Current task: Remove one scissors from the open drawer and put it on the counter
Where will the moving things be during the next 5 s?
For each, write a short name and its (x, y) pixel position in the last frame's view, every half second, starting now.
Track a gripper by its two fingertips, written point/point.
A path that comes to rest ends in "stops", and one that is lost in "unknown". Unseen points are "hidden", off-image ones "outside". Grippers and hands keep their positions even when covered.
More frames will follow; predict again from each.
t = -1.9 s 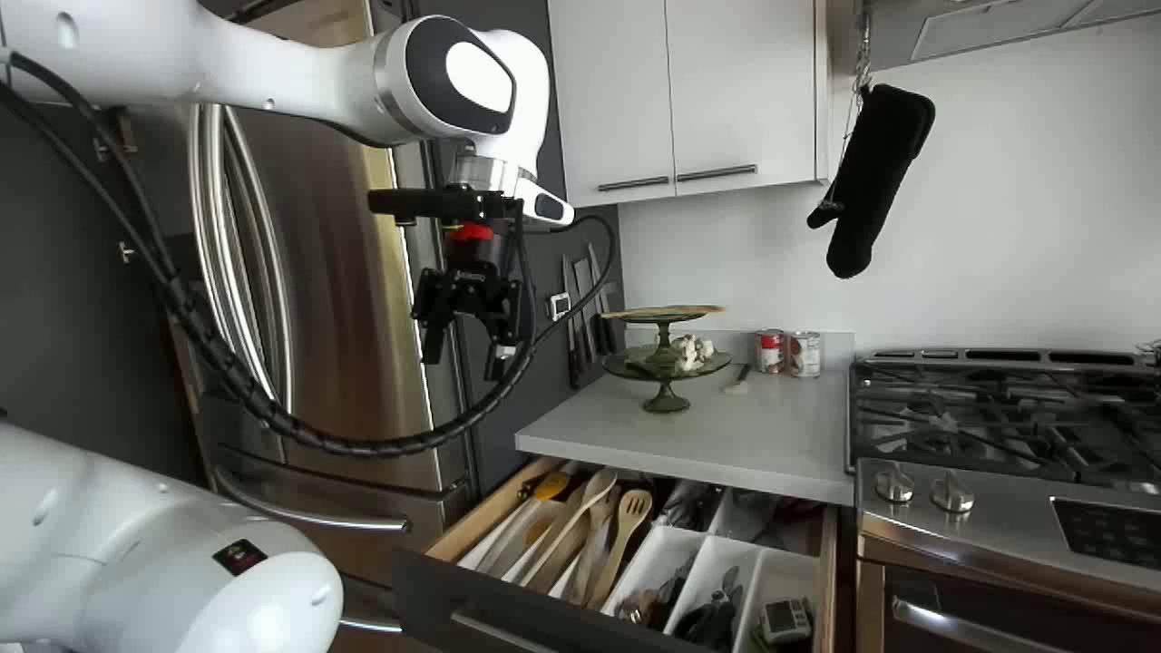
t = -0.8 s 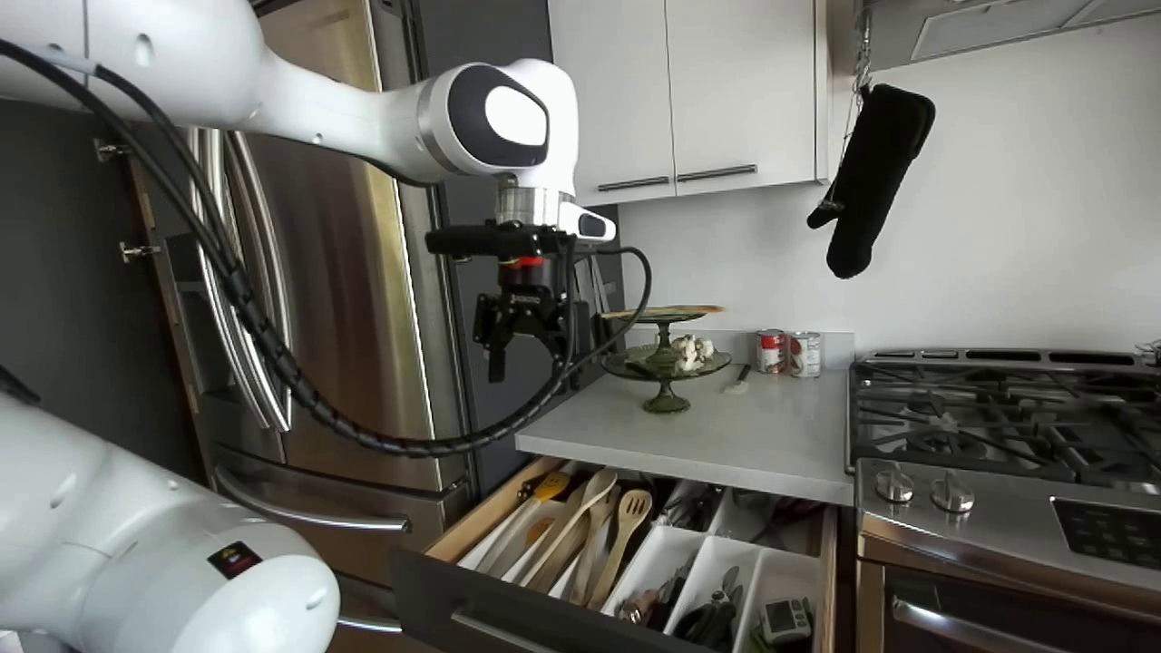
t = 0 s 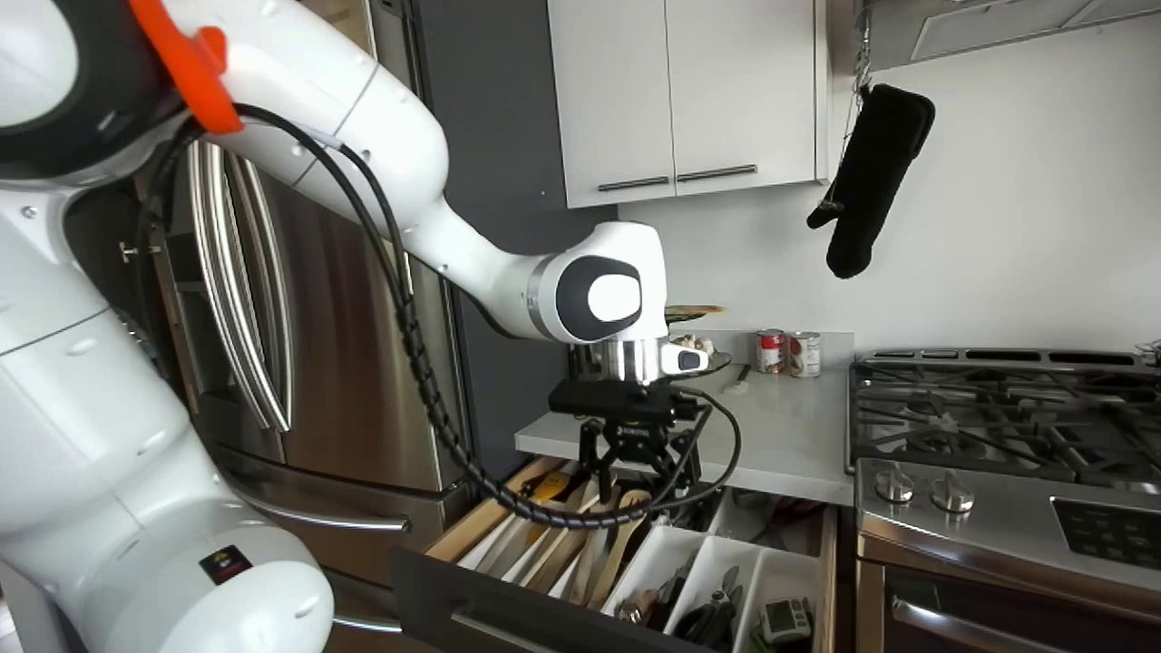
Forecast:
black-handled scissors: (713, 611) (713, 611) (713, 611) (713, 611) (713, 611) (713, 611) (713, 611) (713, 611) (713, 606) (714, 583) (718, 552)
gripper: (675, 514)/(610, 503) (711, 570)/(647, 557) (719, 588)/(655, 574) (726, 595)/(663, 584) (734, 606)/(688, 597) (732, 616)/(688, 606) (731, 632)/(693, 623) (731, 630)/(703, 623) (735, 624)/(707, 618) (741, 592)/(713, 586) (742, 561)/(713, 556)

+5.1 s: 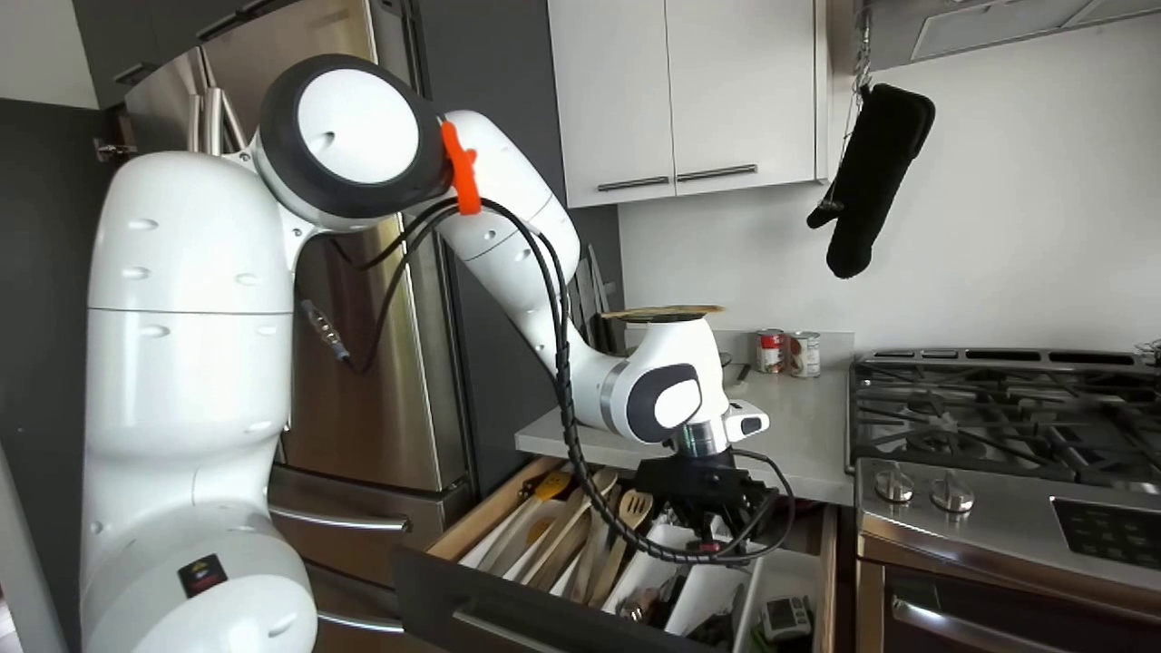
black-handled scissors: (718, 548) (718, 541) (721, 544) (711, 599) (706, 615) (706, 615) (706, 615) (706, 615) (705, 612) (699, 591) (691, 568)
gripper: (742, 558)/(713, 553) (741, 541)/(713, 535) (741, 528)/(713, 521) (746, 509)/(717, 503) (728, 522)/(700, 514) (721, 571)/(672, 552) (721, 611)/(685, 597) (730, 625)/(702, 615) (725, 632)/(717, 630) (727, 620)/(722, 619) (717, 582)/(711, 580)

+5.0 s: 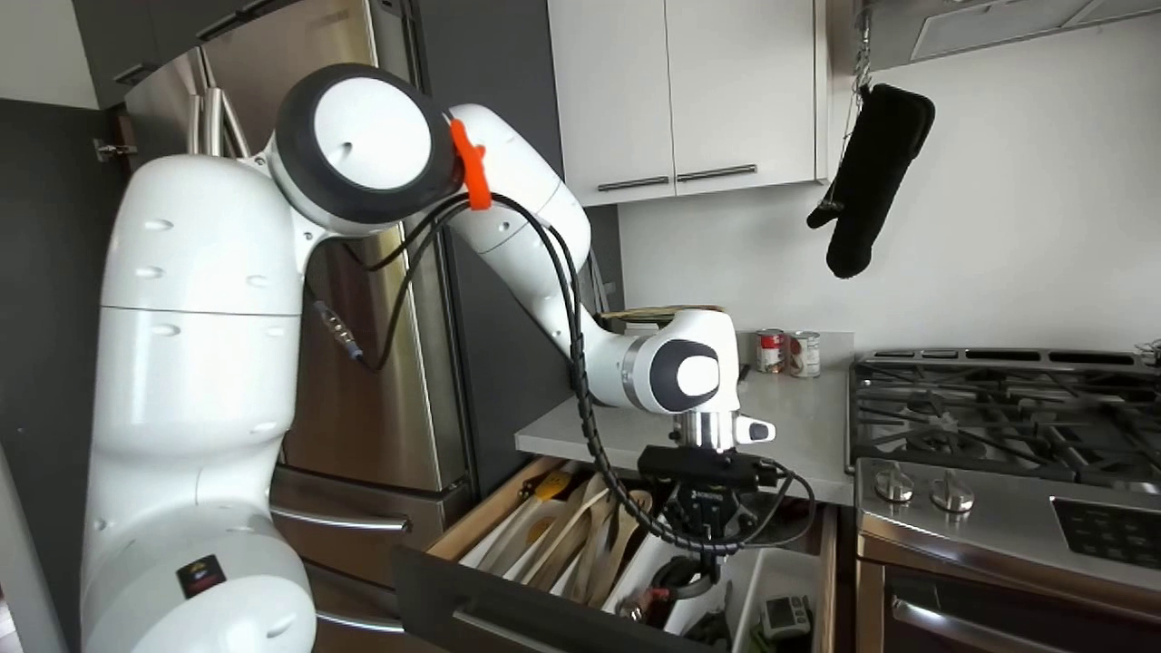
black-handled scissors: (691, 568) (664, 519) (655, 505) (667, 472) (691, 443) (709, 422) stops
gripper: (717, 582)/(711, 580) (680, 530)/(674, 529) (673, 511)/(667, 510) (688, 488)/(682, 487) (714, 450)/(709, 449) (726, 434)/(723, 432) (720, 431)/(717, 429) (720, 435)/(717, 433) (730, 431)/(713, 419) (735, 426)/(705, 410) (724, 419)/(683, 407)

